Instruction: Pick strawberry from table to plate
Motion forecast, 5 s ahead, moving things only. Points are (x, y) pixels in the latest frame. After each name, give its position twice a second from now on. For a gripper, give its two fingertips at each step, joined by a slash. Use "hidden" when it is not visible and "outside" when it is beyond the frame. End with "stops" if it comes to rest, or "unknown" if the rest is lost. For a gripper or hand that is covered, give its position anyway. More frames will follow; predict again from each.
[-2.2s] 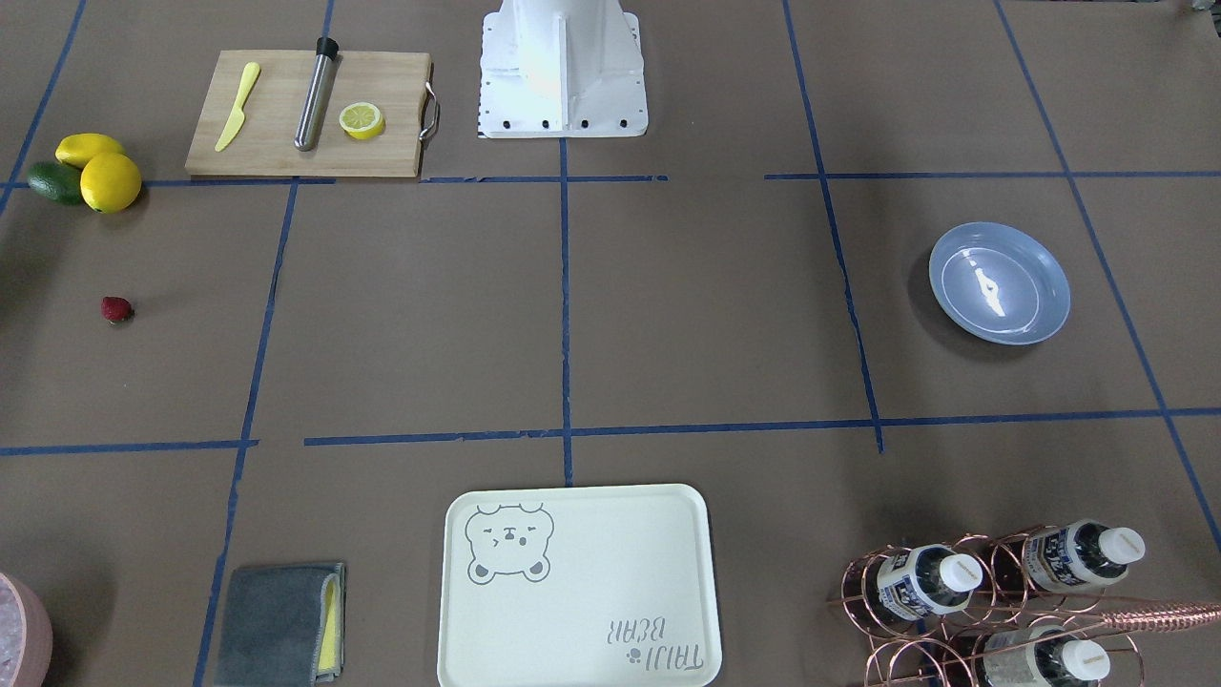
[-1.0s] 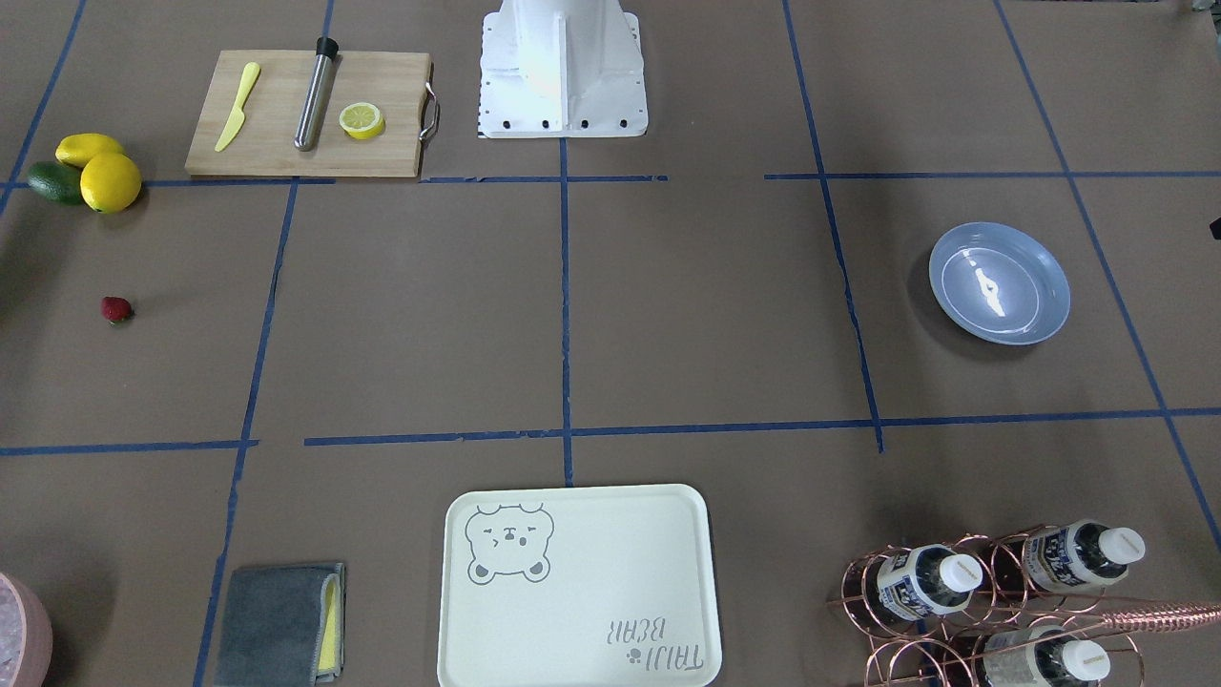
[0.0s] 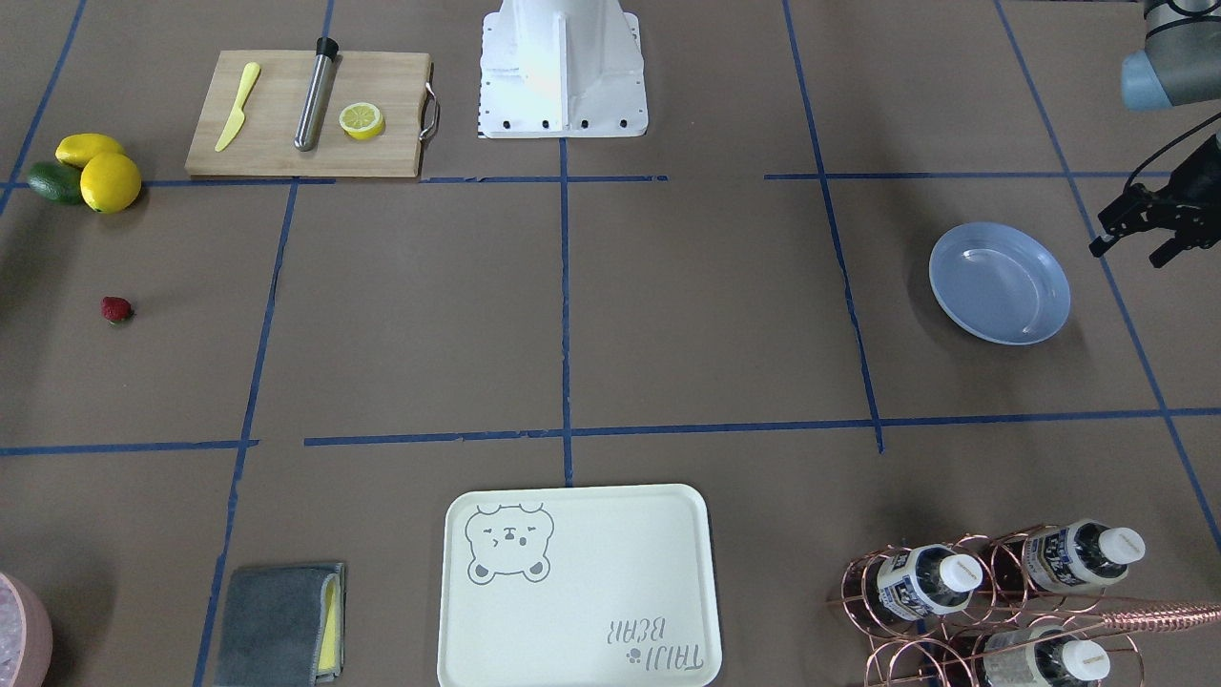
light blue plate: (1000, 282) (1000, 282) (1000, 282) (1000, 282) (992, 283) (970, 286) (933, 288) (808, 288) (682, 288) (566, 289) (564, 295)
robot's left gripper: (1154, 264)/(1097, 253) (1133, 275)/(1075, 265) (1111, 293)/(1055, 286) (1084, 295)/(1033, 289) (1063, 292)/(1047, 290) (1040, 263)/(1037, 262) (1009, 289)/(1007, 289) (872, 289)/(869, 289) (700, 286)/(697, 286) (636, 267)/(633, 268) (654, 260)/(616, 266)
robot's right gripper: outside outside outside outside outside outside outside outside (33, 319)/outside (69, 303)/outside (91, 301)/(22, 307)

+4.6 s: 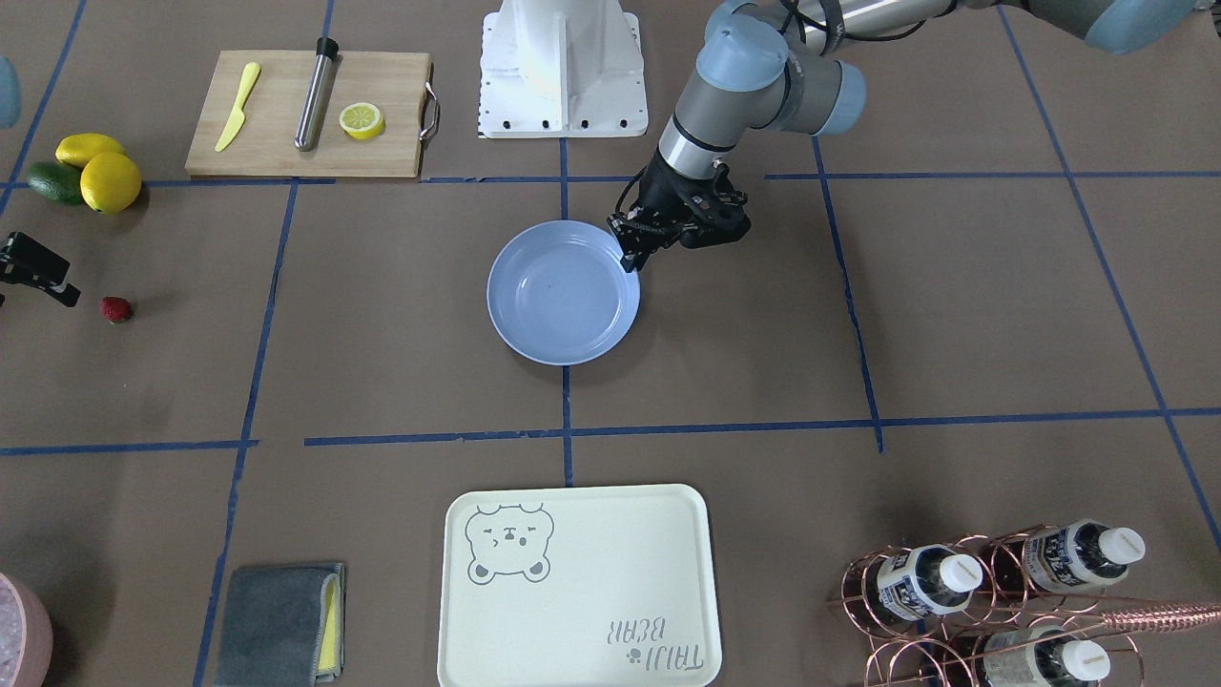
red strawberry: (116, 309) (116, 309) (116, 309) (116, 309) (116, 309) (118, 305) (154, 307) (239, 315) (422, 287) (525, 279) (563, 288)
robot's left gripper: (635, 266)/(628, 267) (664, 258)/(616, 266) (695, 254)/(638, 262) (704, 253)/(645, 260) (707, 256)/(649, 264) (708, 256)/(649, 264) (736, 265)/(677, 273) (827, 277)/(763, 281) (970, 286)/(900, 286) (1100, 296)/(1021, 292) (1144, 301)/(1062, 297)
robot's right gripper: (75, 302)/(5, 307) (97, 301)/(27, 307) (132, 298)/(63, 304) (142, 301)/(78, 306) (134, 308)/(91, 311) (127, 309)/(104, 311) (157, 302)/(133, 306) (272, 316)/(248, 321) (467, 285)/(444, 289) (560, 276)/(538, 279) (576, 287)/(554, 290)

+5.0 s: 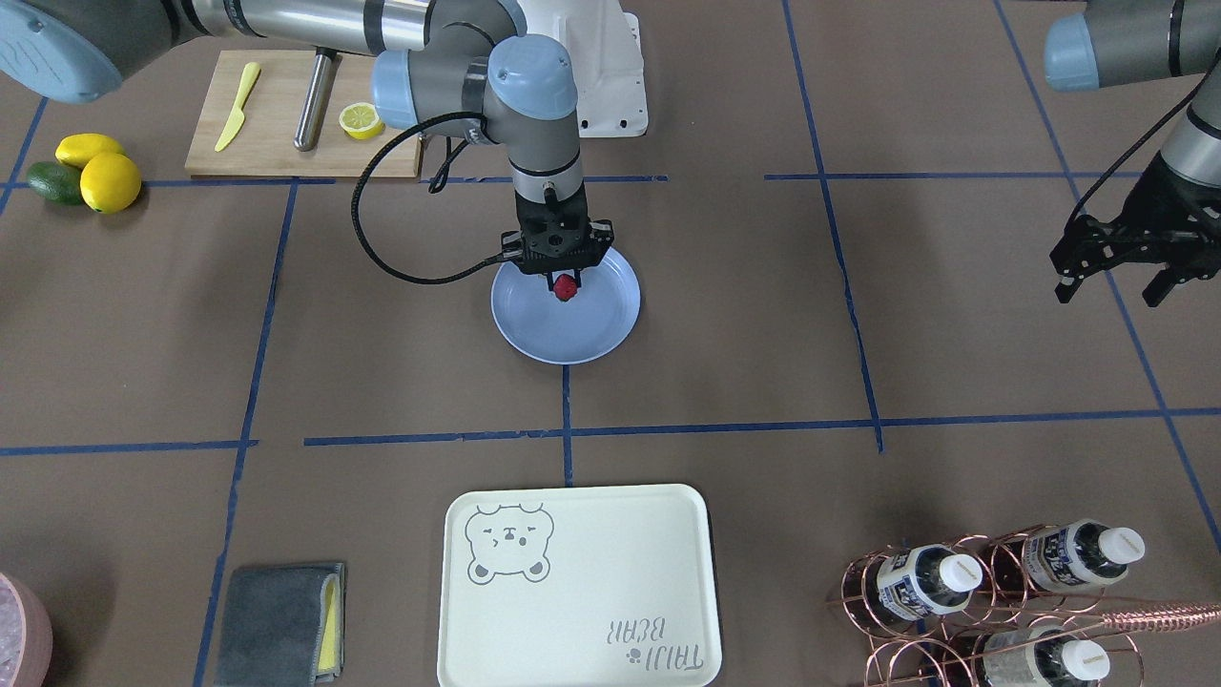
robot's left gripper: (1145, 301)/(1063, 297) (1159, 304)/(1076, 301) (1165, 305)/(1082, 303) (1165, 306)/(1082, 303) (1169, 307)/(1085, 304) (1209, 297)/(1123, 293) outside/(1208, 258) outside/(1206, 233) outside/(1207, 229) stops
robot's right gripper: (576, 287)/(554, 290) (586, 298)/(564, 301) (580, 302)/(558, 304) (579, 303)/(542, 306) (597, 289)/(532, 296) (526, 274)/(449, 281) (264, 311)/(173, 328) outside outside outside outside

